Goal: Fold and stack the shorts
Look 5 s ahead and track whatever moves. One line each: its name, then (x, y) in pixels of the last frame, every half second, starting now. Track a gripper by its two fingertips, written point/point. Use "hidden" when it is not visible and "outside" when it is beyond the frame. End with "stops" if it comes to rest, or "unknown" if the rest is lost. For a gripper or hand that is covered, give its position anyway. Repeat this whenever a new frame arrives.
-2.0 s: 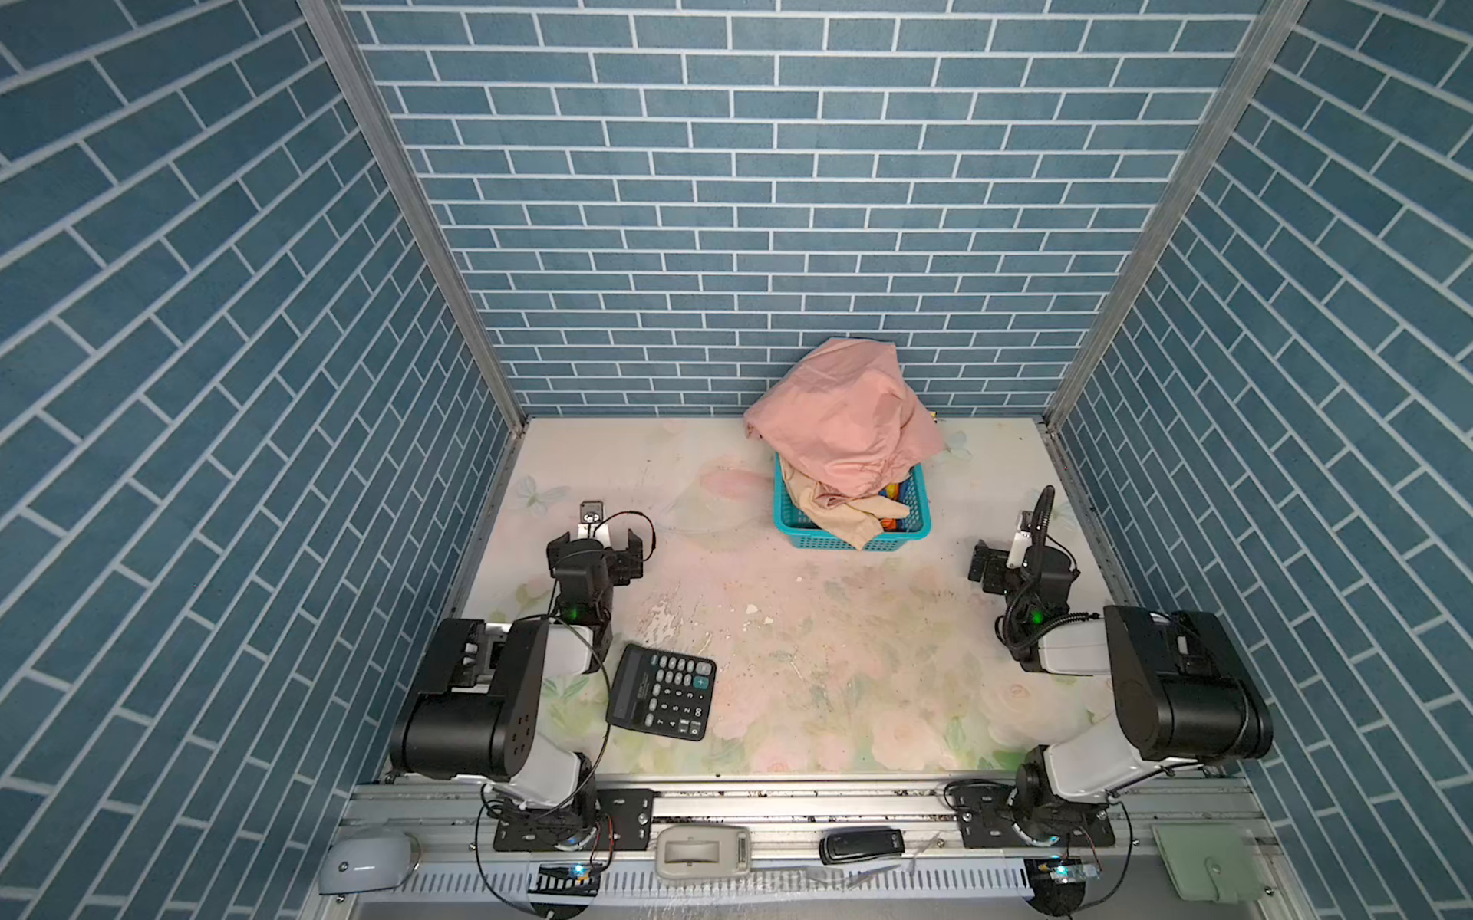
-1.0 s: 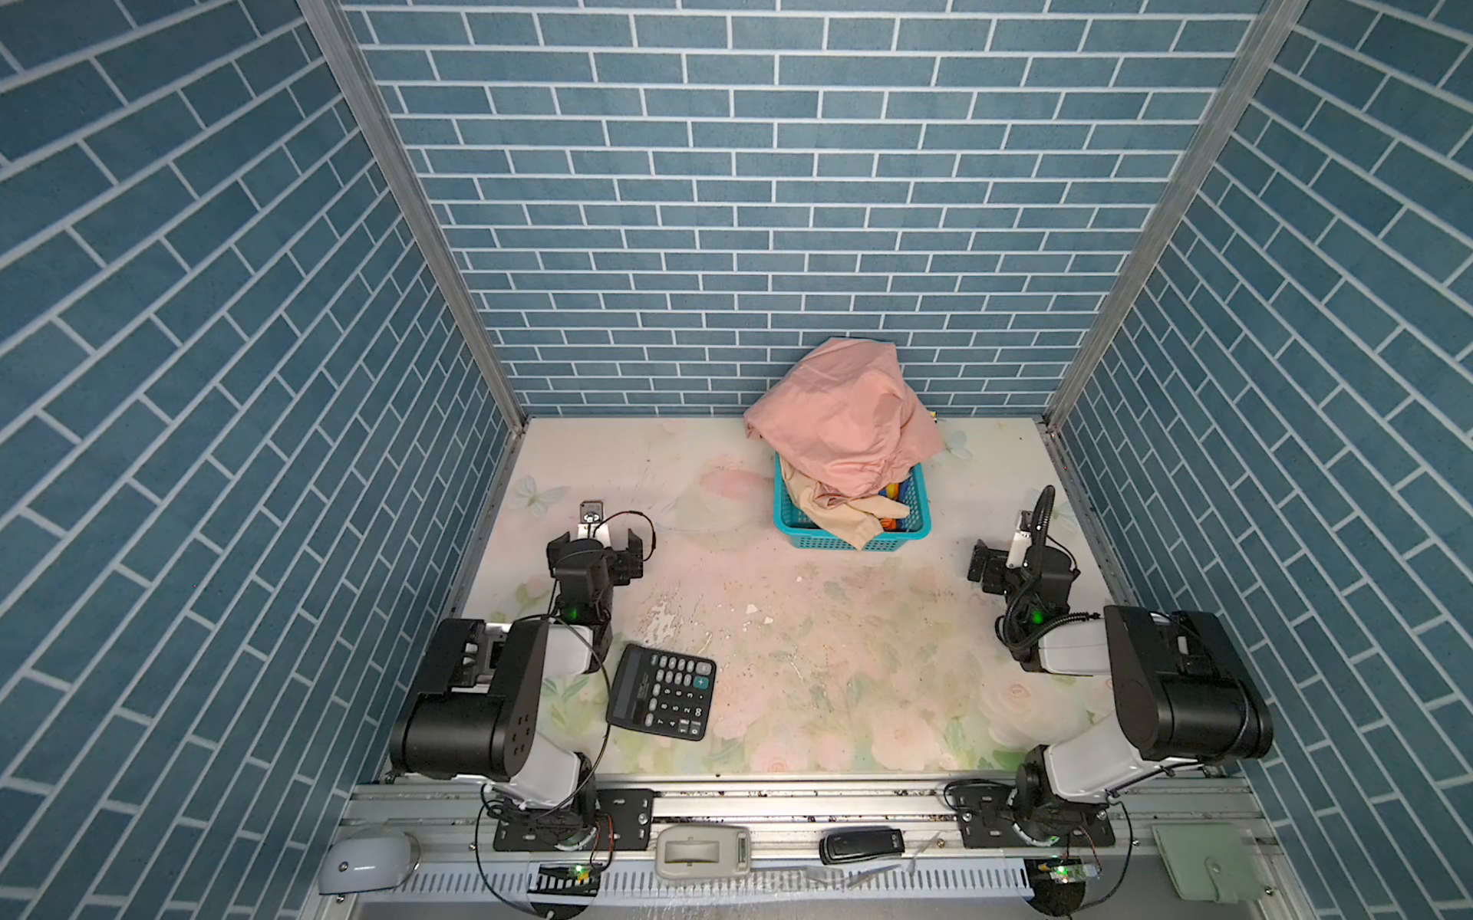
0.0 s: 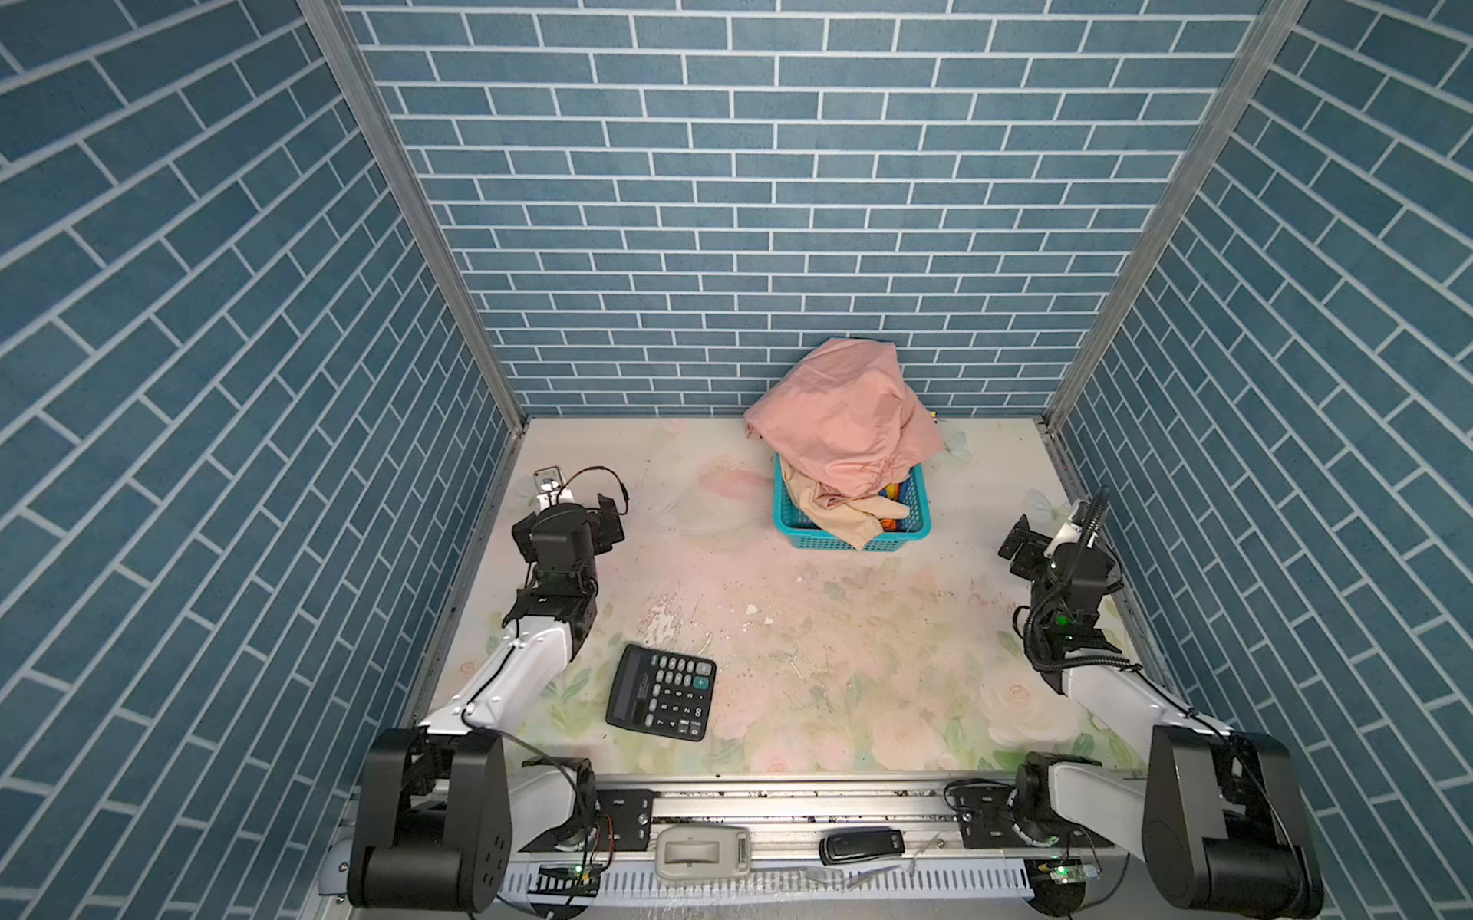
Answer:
pink shorts: (845, 416) (845, 416) (845, 416) (849, 417) (869, 418) (969, 428) (984, 422) stops
teal plastic basket: (849, 490) (849, 490) (849, 490) (856, 491) (886, 494) (988, 504) (1009, 496) (1017, 486) stops
beige shorts: (842, 472) (842, 472) (842, 472) (848, 472) (875, 474) (977, 483) (999, 476) stops
robot's left gripper: (539, 514)/(601, 498) (624, 512)/(678, 496) (665, 530)/(712, 513) (662, 547)/(705, 524) (678, 553)/(721, 533) (739, 540)/(788, 530) (766, 523)/(818, 517) (786, 517)/(838, 514) (801, 492)/(857, 496) (844, 473)/(899, 488) (833, 475)/(888, 493)
robot's right gripper: (1023, 518)/(1084, 541) (936, 466)/(994, 478) (770, 473)/(822, 469) (755, 481)/(792, 478) (801, 492)/(808, 490) (909, 500)/(916, 499) (939, 494)/(946, 493) (940, 491)/(949, 489) (925, 457)/(980, 459) (1019, 460)/(1064, 492) (1033, 449)/(1042, 457)

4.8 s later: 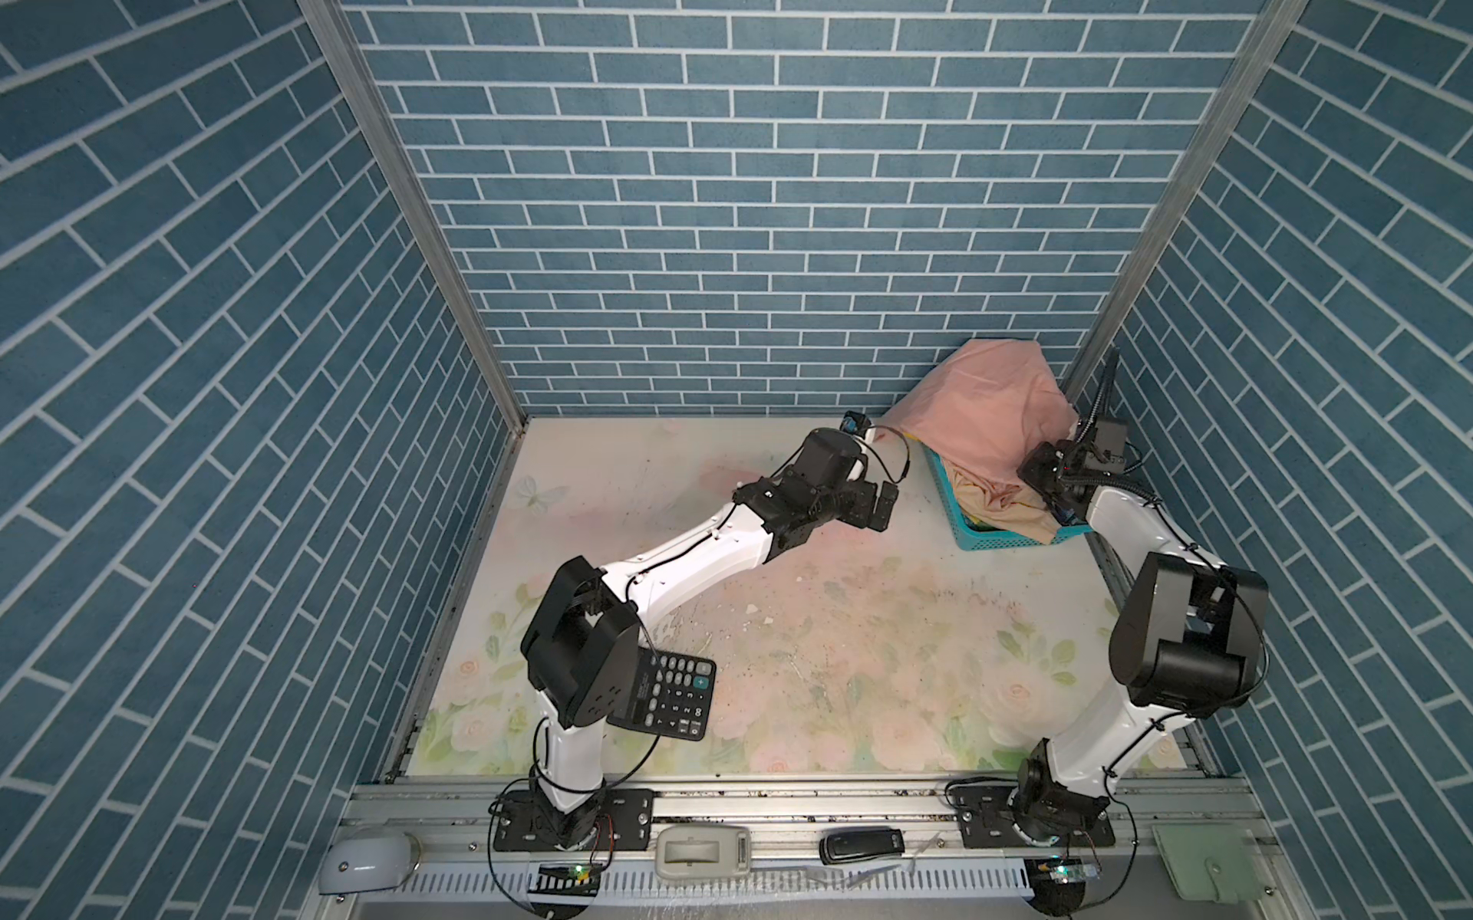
pink shorts: (987, 414) (985, 412) (980, 410) (952, 420) (940, 466) (915, 495) (909, 494) (875, 495) (803, 522) stops
robot's left gripper: (841, 475)/(896, 494) (818, 476)/(875, 489) (810, 485)/(867, 500) (736, 449)/(791, 445) (688, 488)/(737, 468) (686, 522)/(734, 501) (722, 547)/(771, 531) (718, 548)/(768, 532) (661, 535)/(706, 510) (674, 560)/(719, 536) (707, 571)/(758, 558)
robot's right gripper: (1025, 464)/(1033, 470) (1036, 439)/(1055, 452) (1028, 467)/(1031, 470) (904, 375)/(906, 376) (810, 528)/(812, 529) (810, 466)/(854, 469) (886, 552)/(929, 558) (829, 505)/(830, 505) (756, 463)/(763, 463) (812, 551)/(861, 550) (874, 608)/(897, 607)

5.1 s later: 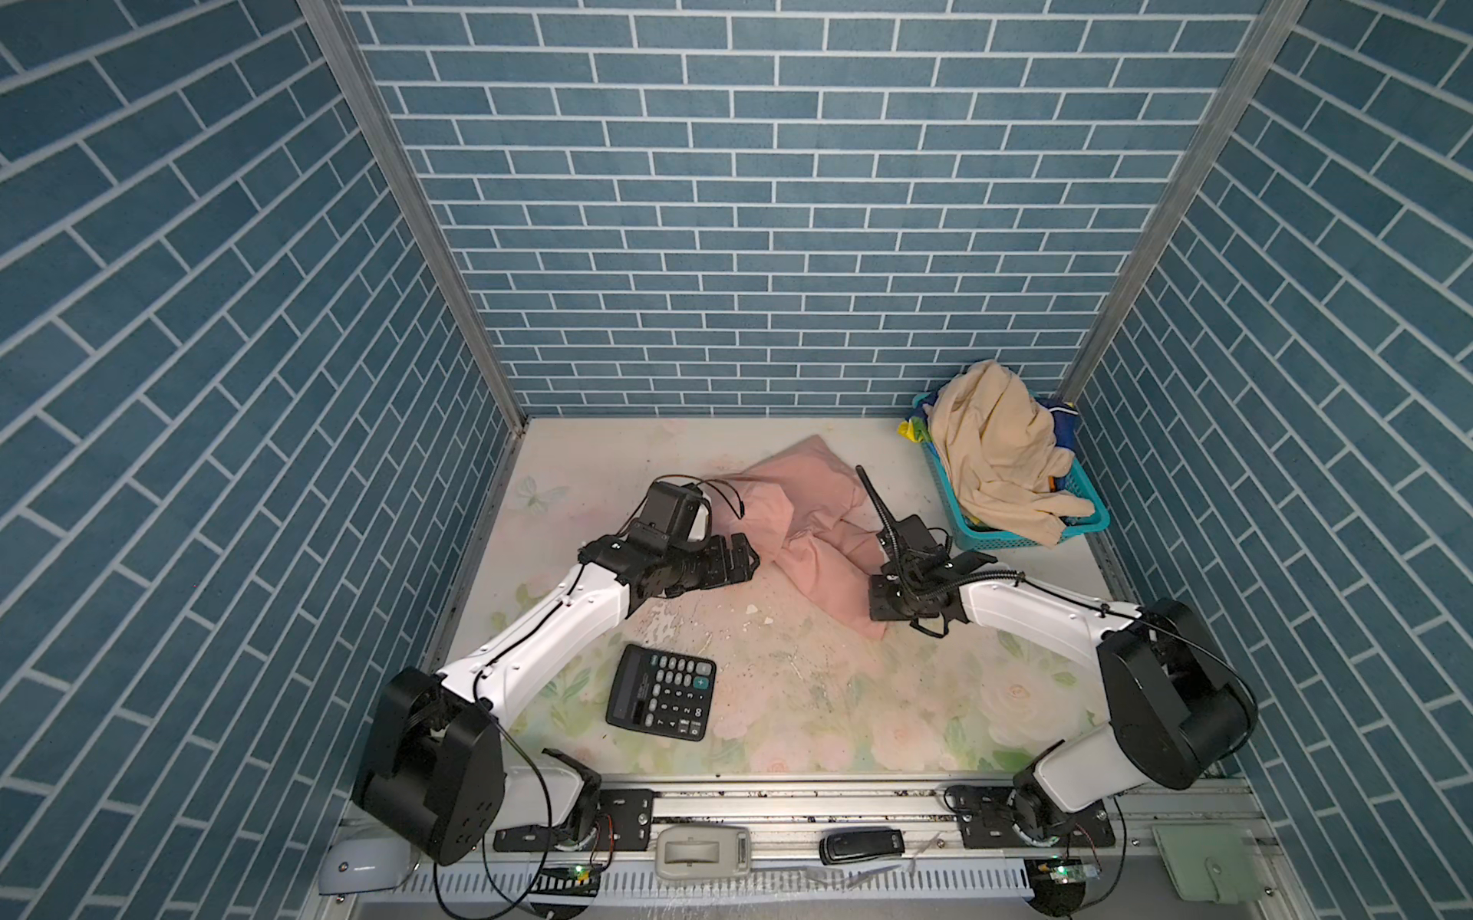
pink shorts: (799, 527) (838, 504) (852, 524) (839, 522) (831, 522) (842, 528) (850, 531) (857, 528) (883, 485) (856, 450) (801, 529)
robot's left gripper: (707, 573)/(758, 561) (721, 583)/(778, 587) (744, 586)/(799, 598) (701, 555)/(718, 559) (656, 491)/(700, 497) (674, 572)/(734, 580) (680, 577)/(734, 565) (703, 578)/(738, 569) (724, 463)/(729, 463) (650, 450)/(655, 448) (630, 497)/(674, 469)
robot's right gripper: (880, 602)/(883, 602) (946, 466)/(947, 466) (977, 483)/(979, 483) (975, 499)/(976, 499) (979, 500)/(980, 501) (981, 505)/(982, 505) (1005, 513)/(1006, 513) (997, 502)/(998, 502) (1035, 429)/(1036, 429) (1018, 365)/(1019, 366) (915, 432)/(942, 445)

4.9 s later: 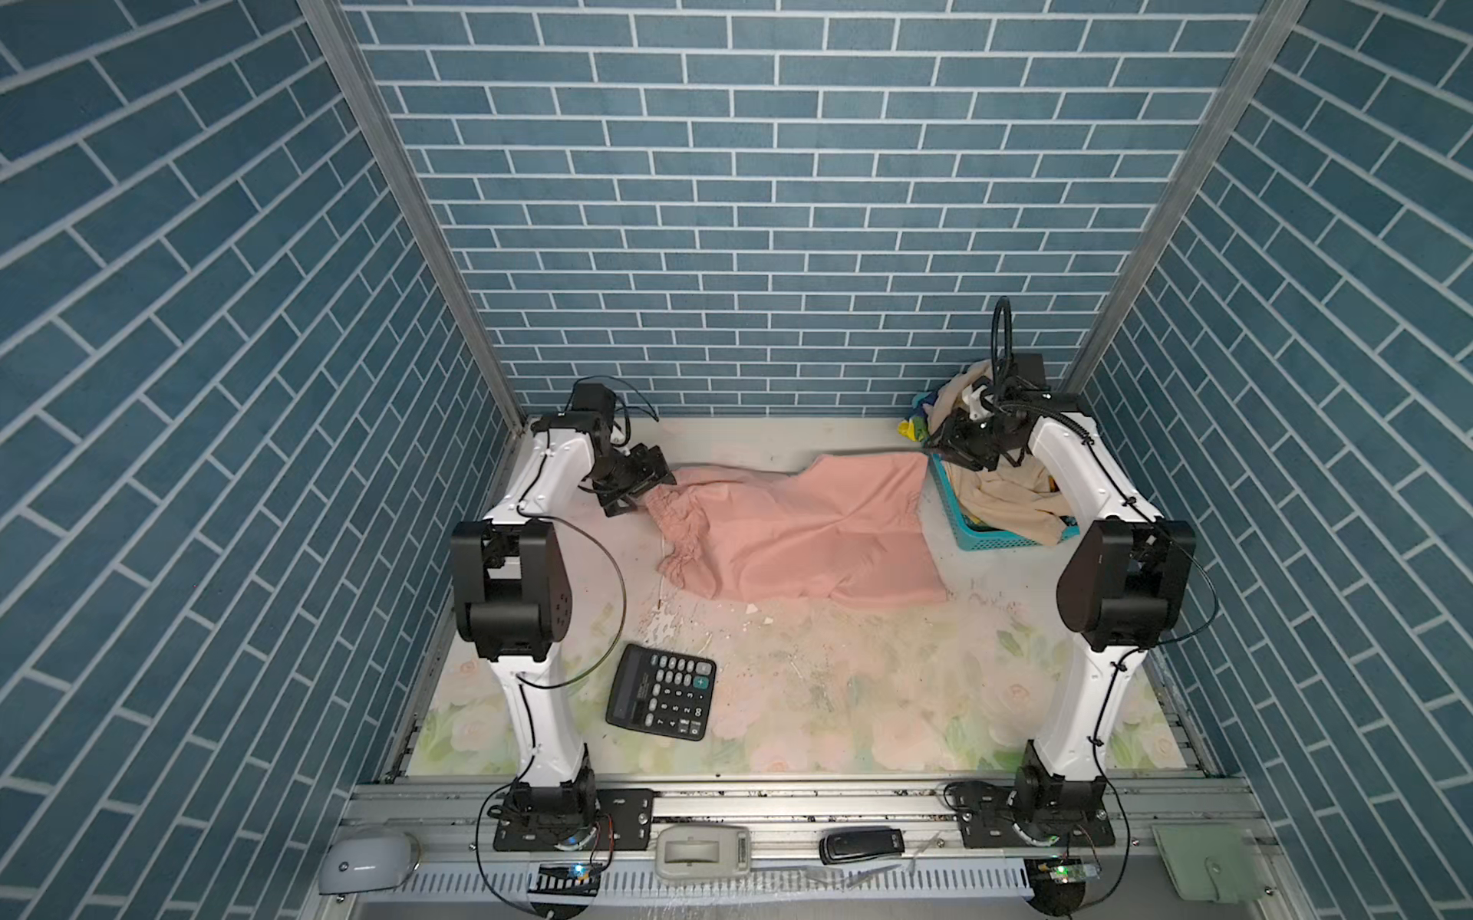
pink shorts: (801, 529) (799, 527) (799, 527) (799, 527) (799, 527) (799, 527) (799, 522) (736, 513) stops
robot's left gripper: (638, 505)/(674, 482) (643, 541)/(688, 512) (659, 573)/(700, 540) (659, 591)/(701, 558) (662, 585)/(693, 559) (669, 576)/(681, 566) (666, 551)/(669, 549) (626, 424)/(629, 422) (636, 447)/(639, 444) (637, 452)/(640, 450) (622, 472)/(625, 469)
robot's right gripper: (922, 446)/(939, 455) (902, 504)/(948, 517) (918, 603)/(959, 623) (925, 599)/(937, 605) (936, 591)/(937, 591) (936, 591)/(937, 591) (936, 590)/(937, 590) (983, 445)/(984, 445) (880, 575)/(912, 587) (831, 612)/(859, 618) (863, 522)/(864, 522)

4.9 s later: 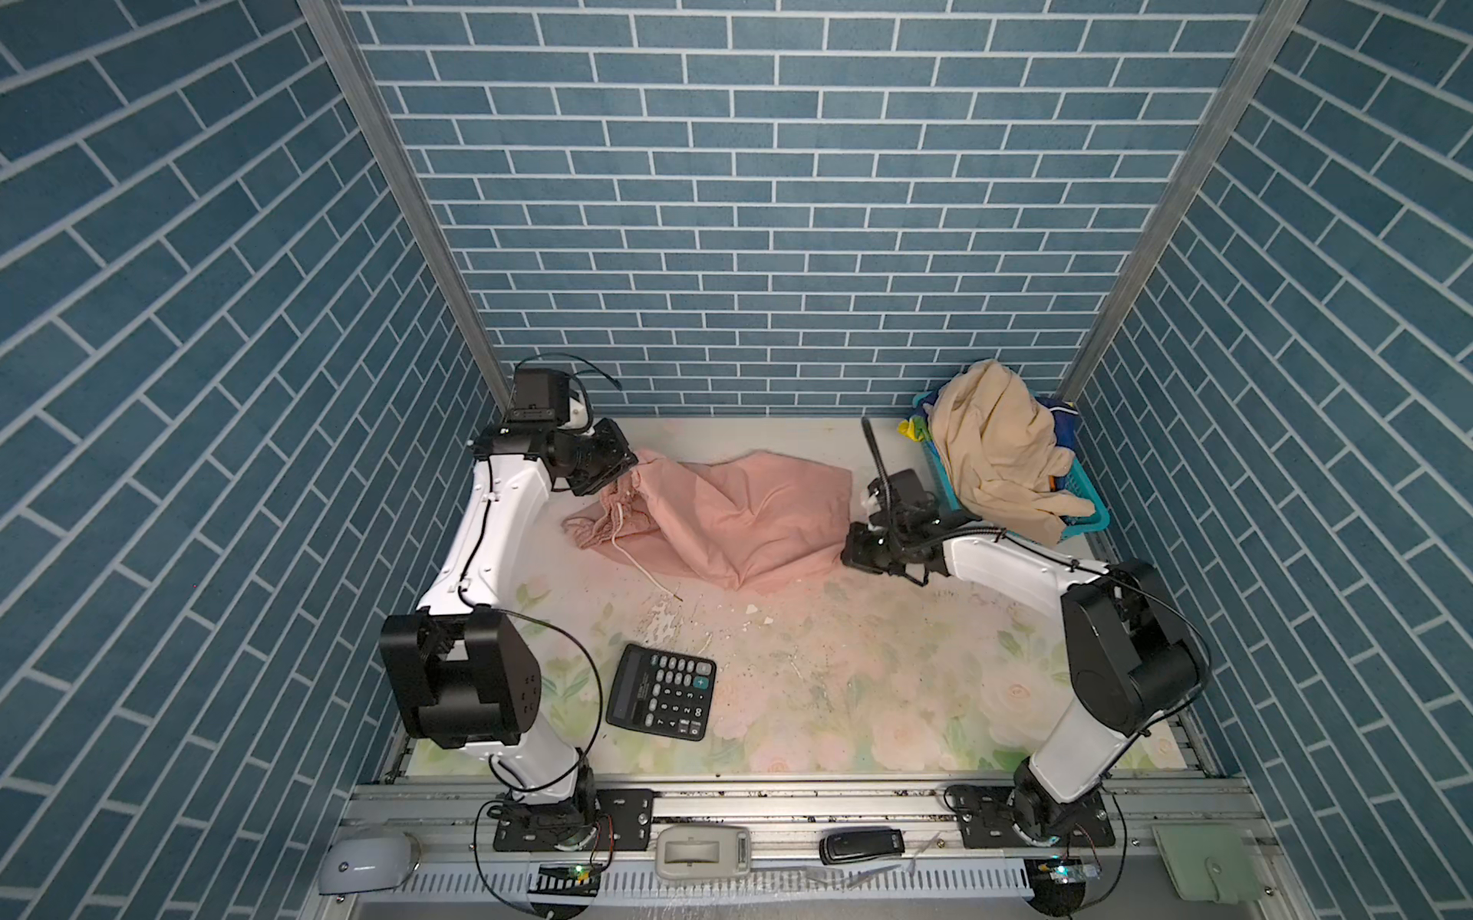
pink shorts: (723, 515) (735, 513) (739, 513) (739, 513) (739, 513) (739, 513) (739, 513) (739, 513) (741, 513) (741, 485) (807, 402)
robot's left gripper: (633, 461)/(635, 459) (619, 520)/(621, 517) (623, 527)/(625, 524) (624, 526)/(626, 524) (626, 528)/(628, 526) (627, 531)/(629, 529) (627, 531)/(630, 529) (630, 531)/(632, 529) (630, 531)/(632, 529) (618, 448)/(620, 445) (630, 348)/(631, 345)
robot's right gripper: (843, 558)/(844, 558) (882, 525)/(888, 527) (878, 543)/(908, 552) (874, 525)/(896, 535) (881, 505)/(885, 507) (879, 502)/(884, 505) (879, 501)/(889, 507) (871, 496)/(879, 502) (879, 502)/(880, 503) (931, 399)/(932, 400) (1081, 279)/(1083, 280)

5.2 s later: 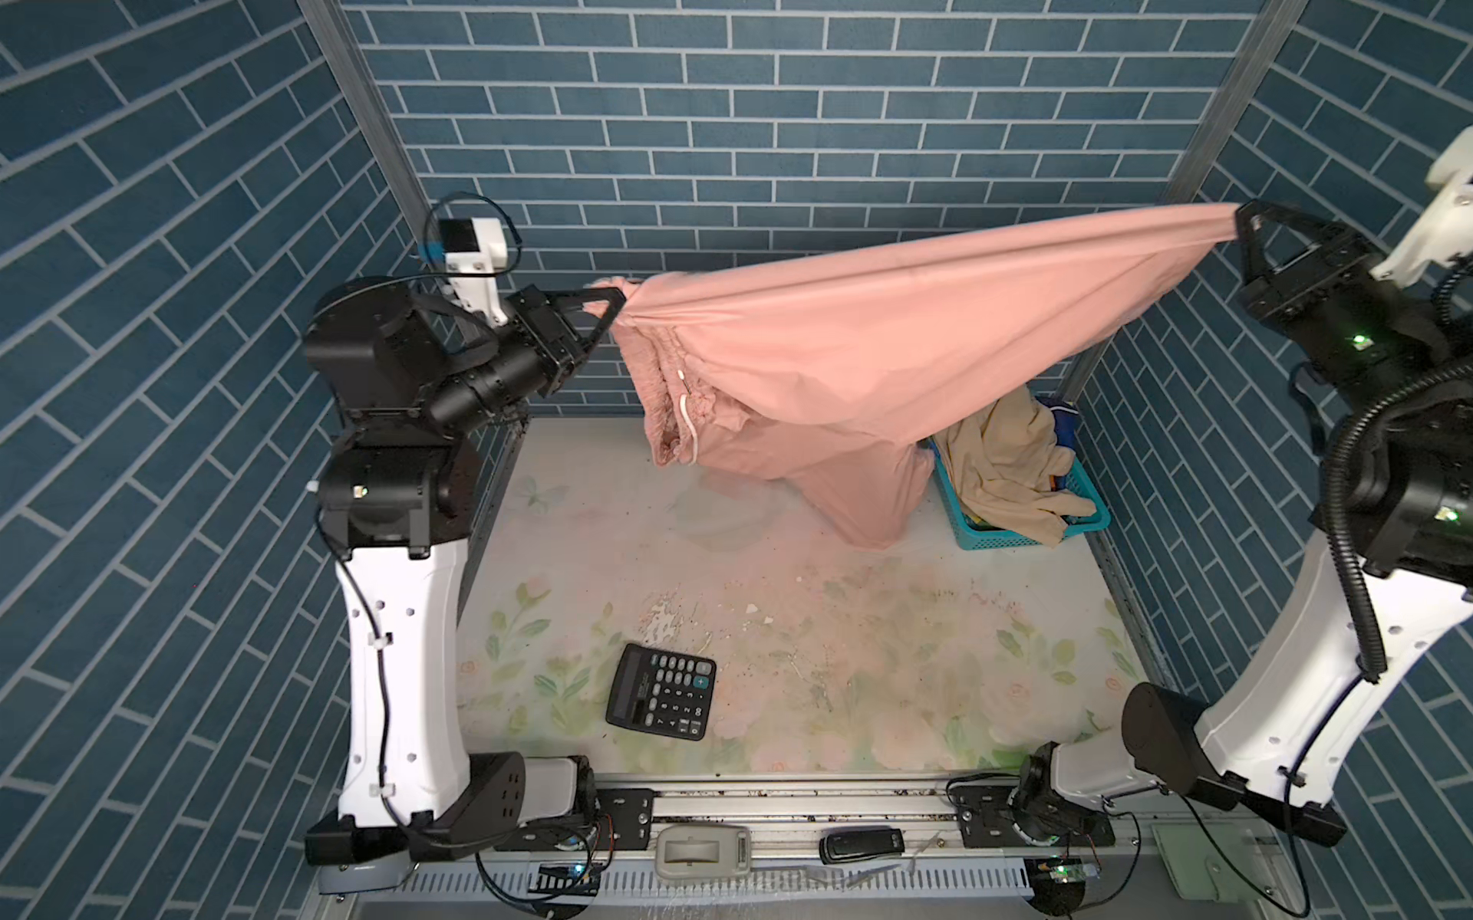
pink shorts: (852, 356) (794, 529) (774, 525) (754, 521) (741, 528) (753, 521) (758, 520) (759, 529) stops
robot's left gripper: (616, 298)/(618, 296) (644, 398)/(646, 395) (650, 428)/(652, 425) (634, 409)/(635, 406) (598, 487)/(599, 484) (601, 523)/(603, 520) (616, 498)/(618, 495) (613, 530)/(615, 527) (610, 525)/(611, 522) (607, 543)/(609, 541) (577, 546)/(609, 505)
robot's right gripper: (1237, 211)/(1238, 212) (983, 332)/(984, 333) (941, 365)/(942, 366) (934, 393)/(936, 393) (825, 592)/(826, 592) (870, 572)/(872, 573) (897, 511)/(898, 512) (891, 611)/(893, 611) (897, 549)/(899, 549) (885, 627)/(886, 627) (867, 603)/(899, 605)

